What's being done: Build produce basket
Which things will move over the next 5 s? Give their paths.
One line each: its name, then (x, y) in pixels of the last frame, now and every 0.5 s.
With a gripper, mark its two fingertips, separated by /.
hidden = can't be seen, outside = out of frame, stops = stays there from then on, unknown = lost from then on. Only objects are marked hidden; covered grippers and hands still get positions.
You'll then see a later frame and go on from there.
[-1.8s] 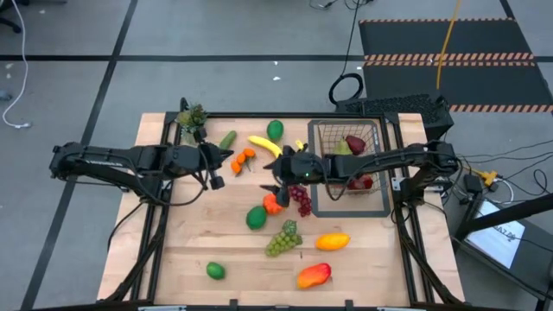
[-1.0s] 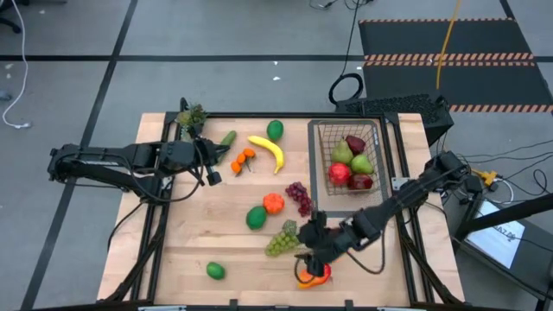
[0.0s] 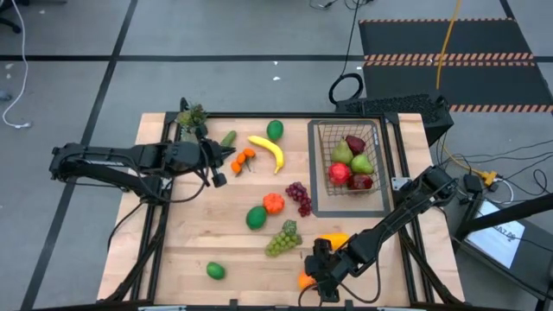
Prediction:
red-orange mango: (314, 276) (312, 276) (310, 276) (301, 263) (291, 229) (283, 204) (292, 194) (301, 185) (306, 179) stops
robot's left gripper: (236, 149)/(236, 150) (240, 151)/(240, 153) (240, 151)/(240, 153) (240, 152)/(241, 153) (241, 156)/(241, 157) (242, 160)/(242, 162) (241, 164)/(241, 165) (241, 169)/(241, 170) stops
robot's right gripper: (313, 289)/(311, 265) (317, 290)/(312, 266) (314, 288)/(311, 269) (300, 276)/(299, 257) (289, 238)/(291, 218) (275, 211)/(279, 191) (287, 193)/(293, 173) (302, 183)/(309, 162) stops

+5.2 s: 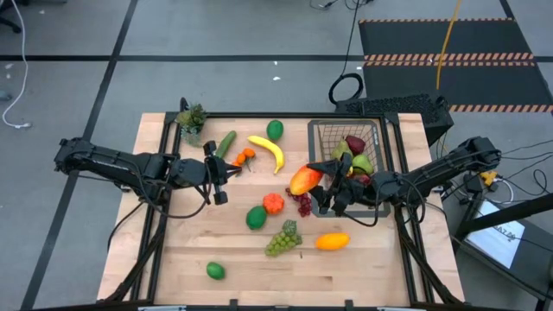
red-orange mango: (307, 179) (308, 177) (308, 174) (309, 172) (309, 170) (310, 157) (326, 135) (332, 130) (328, 135) (329, 140) (330, 144)
robot's right gripper: (300, 183)/(307, 165) (300, 185)/(307, 164) (301, 184)/(306, 165) (302, 182)/(305, 167) (303, 180)/(304, 168) (302, 170)/(306, 155) (320, 130)/(333, 121) (323, 133)/(338, 127) (322, 138)/(336, 134) (324, 140)/(341, 134) (315, 145)/(330, 136)

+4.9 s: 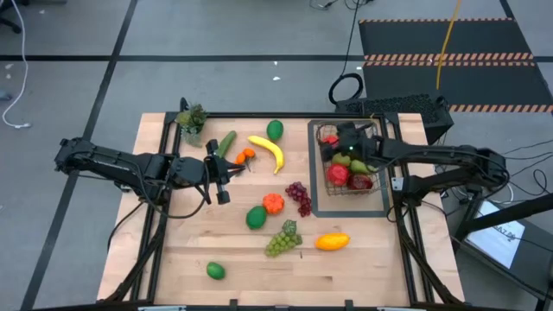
yellow mango: (333, 241) (333, 241) (333, 241) (333, 241) (333, 241) (332, 241) (332, 241) (331, 241) (328, 238) (324, 229) (323, 220)
robot's left gripper: (245, 167)/(246, 168) (247, 165)/(247, 167) (246, 166)/(247, 168) (249, 184)/(249, 186) (262, 198)/(263, 199) stops
robot's right gripper: (318, 142)/(335, 134) (311, 166)/(322, 151) (313, 208)/(317, 184) (328, 243)/(324, 216) (334, 258)/(330, 232) (338, 256)/(336, 232) (335, 253)/(335, 230) (334, 252)/(334, 234) (331, 247)/(332, 233) (327, 239)/(327, 225) (324, 230)/(323, 214)

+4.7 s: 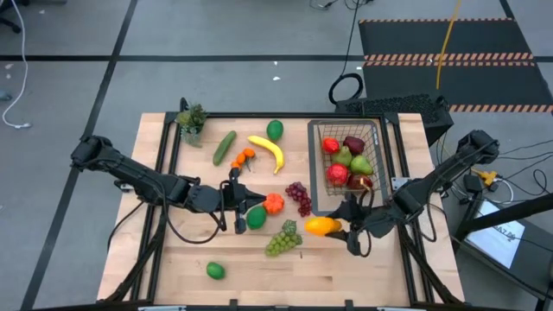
yellow mango: (322, 225) (324, 216) (325, 207) (332, 196) (339, 190) stops
robot's right gripper: (325, 234)/(325, 219) (326, 228)/(323, 211) (329, 215)/(328, 197) (336, 203)/(335, 186) (342, 199)/(342, 181) stops

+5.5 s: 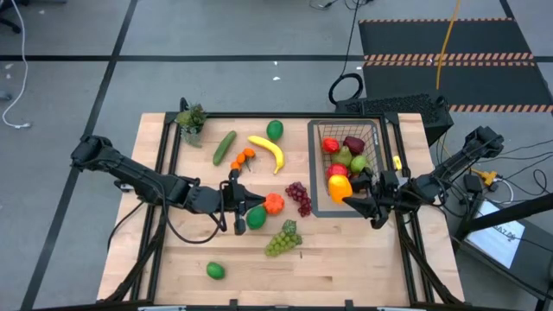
yellow mango: (340, 189) (338, 191) (339, 183) (340, 175) (342, 170) (342, 174) (342, 178) stops
robot's left gripper: (266, 200)/(266, 201) (266, 200)/(266, 201) (266, 201)/(266, 202) (266, 199)/(266, 200) (267, 195)/(267, 197) (267, 197)/(267, 199) (267, 201)/(267, 203) (266, 202)/(266, 203) (262, 198)/(263, 205) (252, 212)/(253, 229) (234, 218)/(237, 236)
robot's right gripper: (344, 197)/(340, 184) (342, 199)/(338, 186) (340, 189)/(341, 176) (341, 184)/(343, 170) (342, 179)/(347, 165) (345, 179)/(350, 165) (341, 186)/(346, 168) (330, 194)/(337, 174) (320, 196)/(324, 173) (327, 182)/(332, 157) (326, 185)/(331, 161)

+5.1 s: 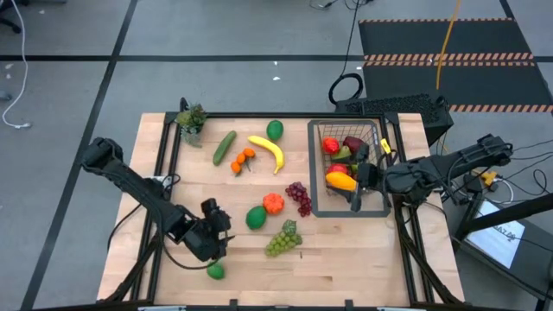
small green lime: (216, 270) (216, 270) (216, 270) (216, 271) (226, 268) (252, 240) (269, 195) (269, 171) (261, 155) (268, 162) (270, 165)
robot's left gripper: (231, 219)/(234, 237) (223, 255)/(221, 272) (219, 262)/(213, 283) (218, 263)/(211, 282) (223, 266)/(219, 278) (262, 237)/(258, 249) (277, 187)/(273, 193) (274, 162)/(273, 173) (262, 145)/(269, 158) (269, 156)/(276, 168) (274, 163)/(279, 177)
robot's right gripper: (326, 185)/(331, 162) (328, 186)/(332, 163) (327, 186)/(332, 163) (326, 187)/(330, 164) (324, 187)/(329, 164) (309, 192)/(313, 168) (301, 191)/(307, 168) (307, 189)/(311, 166) (306, 189)/(311, 165) (306, 189)/(311, 165) (307, 193)/(311, 169)

